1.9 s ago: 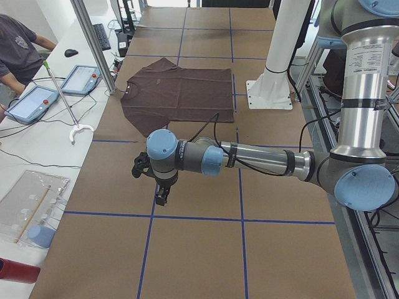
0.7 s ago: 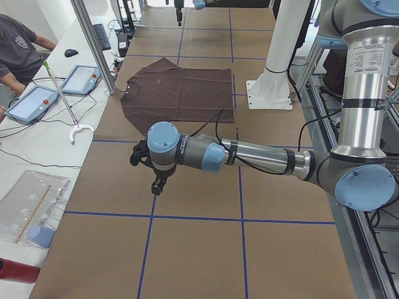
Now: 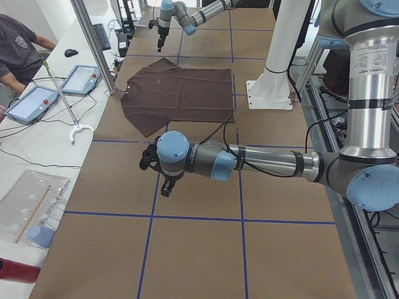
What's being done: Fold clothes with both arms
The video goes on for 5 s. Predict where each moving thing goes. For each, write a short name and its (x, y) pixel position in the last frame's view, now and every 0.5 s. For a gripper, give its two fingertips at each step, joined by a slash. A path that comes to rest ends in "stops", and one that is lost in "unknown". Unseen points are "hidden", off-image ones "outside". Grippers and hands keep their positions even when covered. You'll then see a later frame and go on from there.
robot's left gripper: (169, 190)/(178, 170) (169, 191)/(179, 171) (169, 191)/(178, 170) (169, 190)/(178, 169) (169, 189)/(178, 169) (169, 188)/(179, 167) (167, 182)/(178, 162) (162, 159)/(169, 141) (152, 134)/(153, 119) (150, 134)/(150, 121) (146, 138)/(146, 128)
robot's right gripper: (160, 52)/(163, 47) (160, 60)/(164, 56) (161, 61)/(165, 57) (162, 61)/(164, 58) (162, 60)/(162, 60) (158, 66)/(158, 66) (154, 77)/(154, 77) (154, 74)/(159, 71) (163, 58)/(168, 56) (168, 50)/(173, 48) (168, 50)/(174, 48)

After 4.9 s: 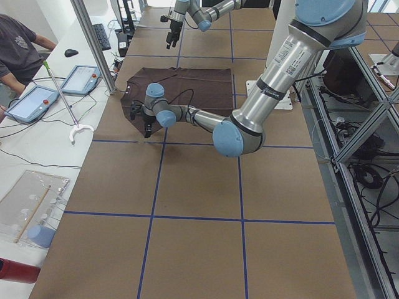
robot's left gripper: (146, 137)/(146, 127) (146, 139)/(146, 130) (146, 136)/(146, 134) (144, 120)/(144, 120) (152, 105)/(152, 104) (162, 97)/(161, 91) (184, 89)/(183, 79) (187, 89)/(186, 79) (187, 91)/(186, 81) (188, 93)/(187, 82) (195, 94)/(193, 83)
robot's right gripper: (168, 50)/(174, 48) (169, 50)/(174, 48) (169, 50)/(174, 48) (169, 50)/(175, 48) (170, 51)/(175, 49) (176, 55)/(181, 53) (211, 66)/(216, 64) (226, 72)/(230, 69) (227, 72)/(230, 69) stops

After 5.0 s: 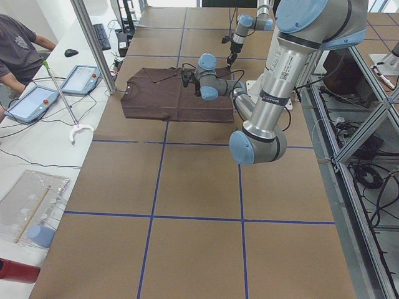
robot's left gripper: (197, 95)/(195, 84) (219, 115)/(215, 106) (227, 122)/(224, 114) (231, 123)/(228, 115) (234, 124)/(231, 117) (235, 118)/(235, 117) (239, 114)/(239, 113) (240, 120)/(238, 116) (235, 125)/(232, 119) stops

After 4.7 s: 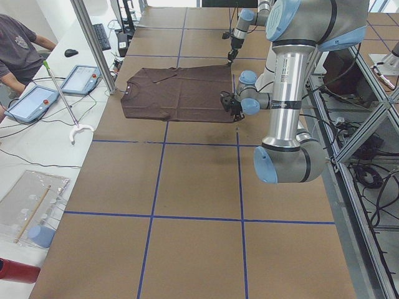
dark brown T-shirt: (179, 94) (179, 94) (179, 94) (179, 94) (184, 92) (180, 92) (172, 93) (164, 94) stops
robot's left gripper: (235, 121)/(232, 115) (234, 124)/(232, 118) (233, 121)/(232, 120) (232, 115)/(232, 115) (241, 102)/(241, 102) (223, 99)/(223, 99) (179, 106)/(179, 106) (149, 111)/(149, 111) (140, 111)/(140, 110) (134, 115)/(134, 112) (141, 115)/(141, 110)
robot's right gripper: (229, 66)/(229, 66) (229, 66)/(229, 66) (229, 66)/(229, 66) (229, 66)/(229, 66) (234, 59)/(234, 59) (219, 55)/(219, 55) (191, 56)/(191, 56) (168, 60)/(169, 60) (159, 65)/(160, 65) (154, 66)/(155, 65) (166, 66)/(172, 63)

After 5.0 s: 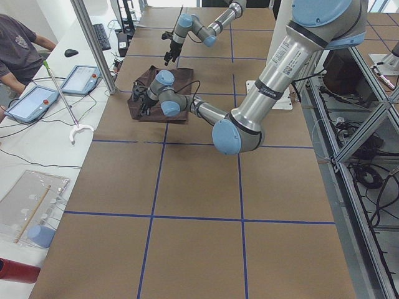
dark brown T-shirt: (161, 95) (161, 95) (161, 95) (161, 95) (161, 95) (178, 90) (203, 84) (218, 80) (218, 81) (217, 81) (214, 82)
robot's left gripper: (141, 116)/(141, 110) (144, 115)/(144, 109) (144, 114)/(144, 108) (144, 112)/(144, 106) (144, 110)/(144, 104) (146, 105)/(146, 99) (165, 101)/(164, 93) (181, 104)/(179, 95) (200, 108)/(197, 100) (206, 111)/(203, 104) (207, 112)/(204, 106)
robot's right gripper: (167, 66)/(174, 63) (180, 67)/(187, 64) (183, 69)/(190, 67) (186, 71)/(190, 69) (189, 70)/(189, 70) (204, 59)/(204, 59) (242, 58)/(242, 58) (250, 62)/(253, 59) (231, 55)/(238, 52) (226, 53)/(234, 51) (226, 54)/(233, 52)

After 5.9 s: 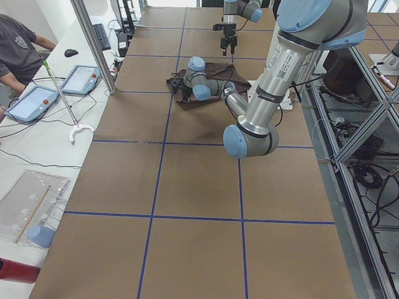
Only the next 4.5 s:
dark brown T-shirt: (209, 83) (189, 89) stops
robot's left gripper: (182, 102)/(182, 102) (150, 99)/(150, 98) (159, 98)/(158, 91) (167, 99)/(166, 91) stops
robot's right gripper: (225, 57)/(232, 55) (220, 59)/(227, 58) (212, 70)/(219, 68) (214, 80)/(218, 73) (218, 82)/(220, 74) (220, 77)/(221, 68) (220, 77)/(222, 69) (219, 80)/(224, 76) (219, 82)/(224, 79) (222, 80)/(222, 79)

